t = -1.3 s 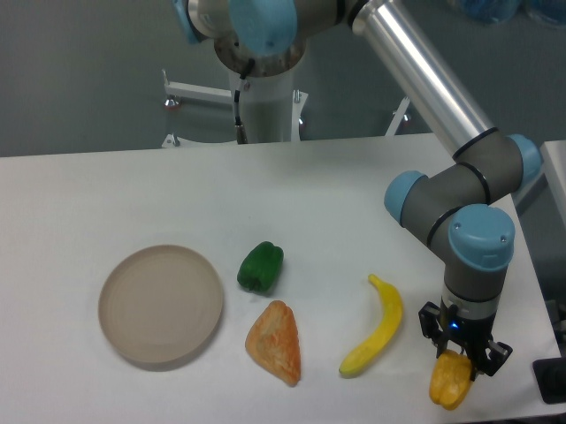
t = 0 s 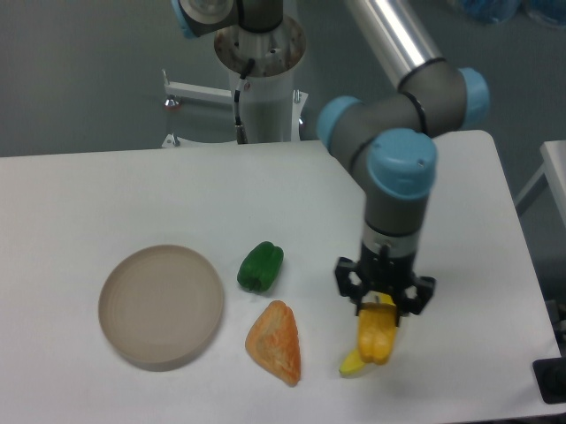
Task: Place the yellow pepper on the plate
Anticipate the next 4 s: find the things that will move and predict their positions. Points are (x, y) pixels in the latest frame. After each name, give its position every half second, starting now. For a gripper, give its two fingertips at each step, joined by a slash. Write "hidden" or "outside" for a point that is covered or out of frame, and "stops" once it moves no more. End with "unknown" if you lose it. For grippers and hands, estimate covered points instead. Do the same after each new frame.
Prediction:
yellow pepper: (377, 332) (280, 318) (219, 301) (183, 294) (165, 297) (159, 299) stops
gripper: (392, 321)/(363, 312) (297, 305)/(267, 302) (228, 284)/(201, 280) (197, 281)/(171, 275) (177, 291)/(153, 284) (173, 291)/(150, 284) (184, 290)/(138, 276) (259, 281)/(208, 272) (372, 275)/(321, 265)

